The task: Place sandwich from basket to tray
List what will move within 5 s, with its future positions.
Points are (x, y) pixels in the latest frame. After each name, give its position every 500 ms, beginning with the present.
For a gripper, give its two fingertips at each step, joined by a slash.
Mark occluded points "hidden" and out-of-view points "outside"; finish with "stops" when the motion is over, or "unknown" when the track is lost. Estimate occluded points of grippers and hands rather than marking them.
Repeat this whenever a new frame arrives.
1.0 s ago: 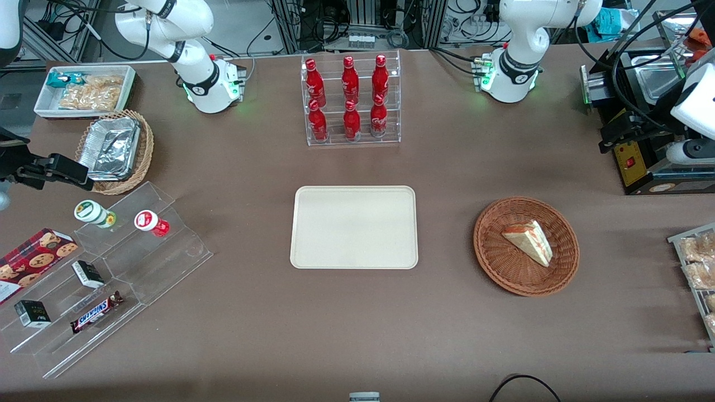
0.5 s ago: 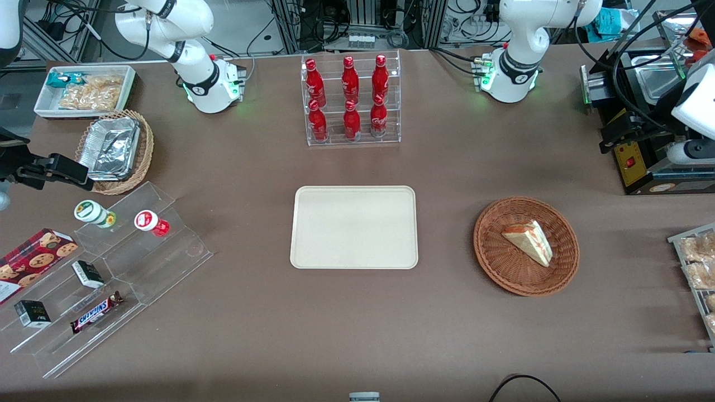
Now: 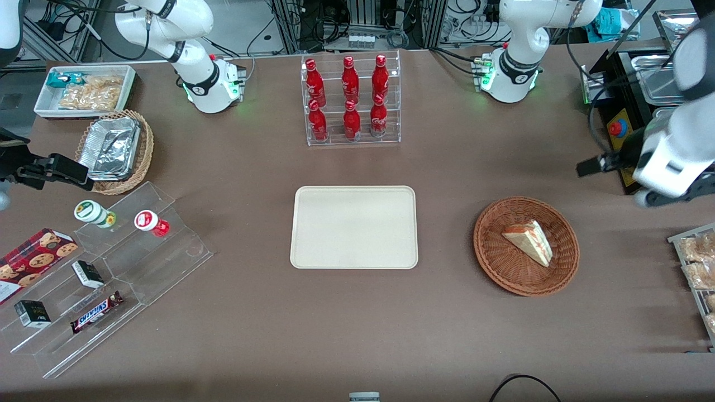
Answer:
triangular sandwich: (530, 241) (530, 241) (530, 243) (531, 244) (530, 245) (479, 239) (403, 235) (365, 230) (357, 226) stops
gripper: (581, 171)/(621, 161) (550, 225)/(579, 203) (527, 246)/(548, 223) (521, 241)/(540, 219) (528, 241)/(534, 233) (485, 232)/(492, 227) (393, 214)/(400, 212) (362, 212)/(370, 211) (357, 213)/(367, 213) (348, 210)/(376, 209) (407, 206)/(444, 202)

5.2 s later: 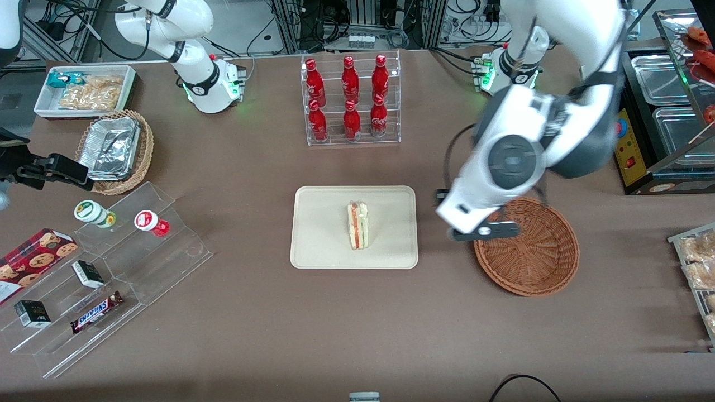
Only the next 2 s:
gripper: (445, 203)/(483, 199) (520, 183)/(560, 179) (573, 163)/(616, 157) (601, 157)/(646, 150) (609, 154)/(655, 148)

